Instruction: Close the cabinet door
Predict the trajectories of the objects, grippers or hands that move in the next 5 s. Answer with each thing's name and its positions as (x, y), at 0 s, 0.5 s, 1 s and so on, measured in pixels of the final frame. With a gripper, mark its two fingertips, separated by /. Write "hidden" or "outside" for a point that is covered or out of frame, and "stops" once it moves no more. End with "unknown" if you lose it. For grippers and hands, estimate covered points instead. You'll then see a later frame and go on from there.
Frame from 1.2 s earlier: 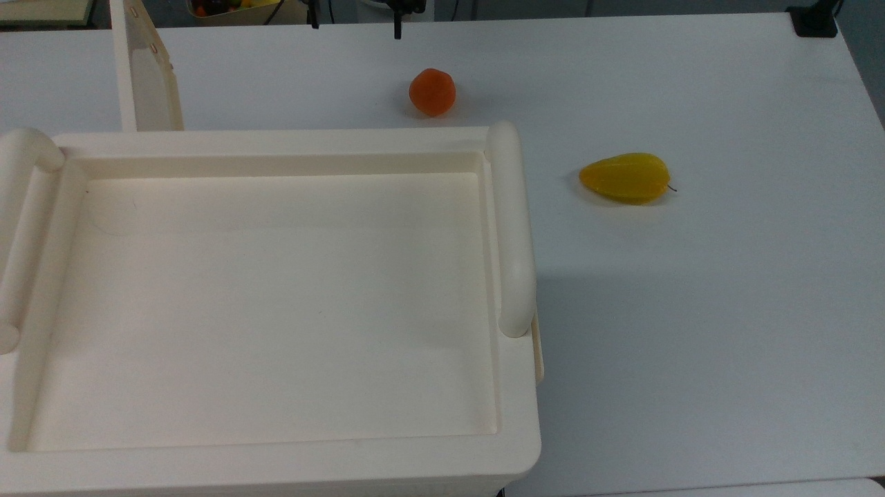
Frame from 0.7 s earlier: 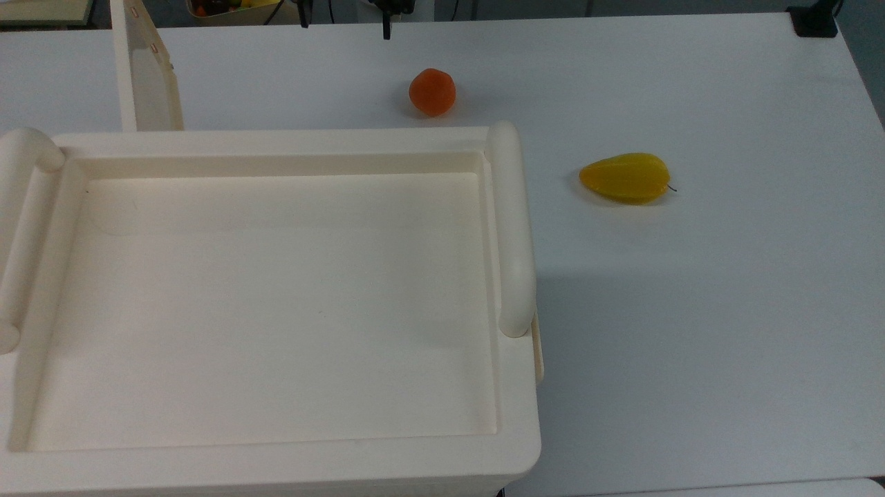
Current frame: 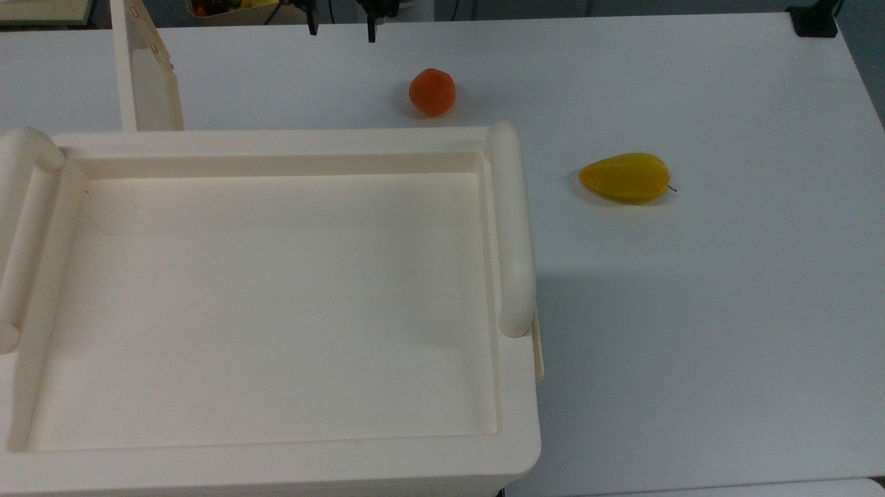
cream cabinet door: (149, 80) (149, 80) (149, 80) (149, 80) (149, 80) (149, 80) (172, 83) (248, 100) (312, 119) hidden hidden
black robot gripper: (314, 33)/(372, 40) (333, 38)/(341, 39) (321, 30)/(328, 32) outside outside outside (111, 34)/(120, 32) (200, 69)/(211, 66) (269, 114)/(282, 111) (295, 144)/(308, 142) (342, 155)/(352, 155)

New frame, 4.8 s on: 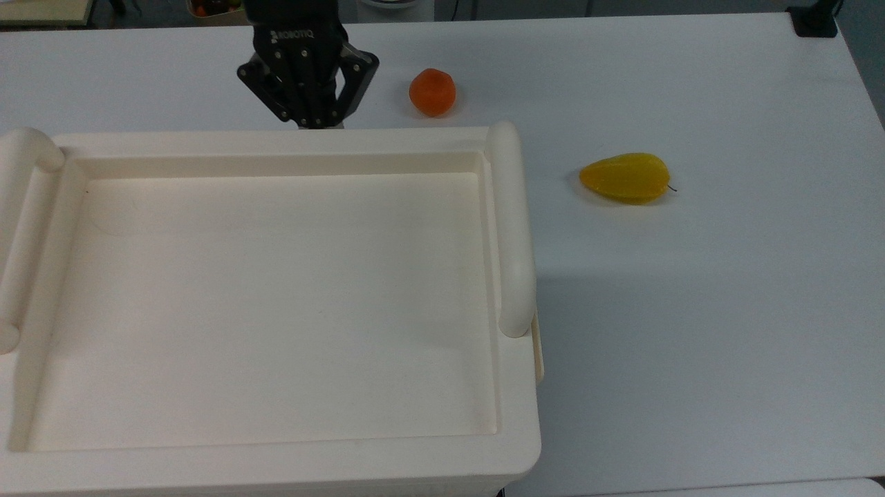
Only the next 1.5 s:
black robot gripper: (318, 157)/(329, 156) (341, 106)/(350, 106) (322, 46)/(342, 47) (312, 40)/(346, 41)

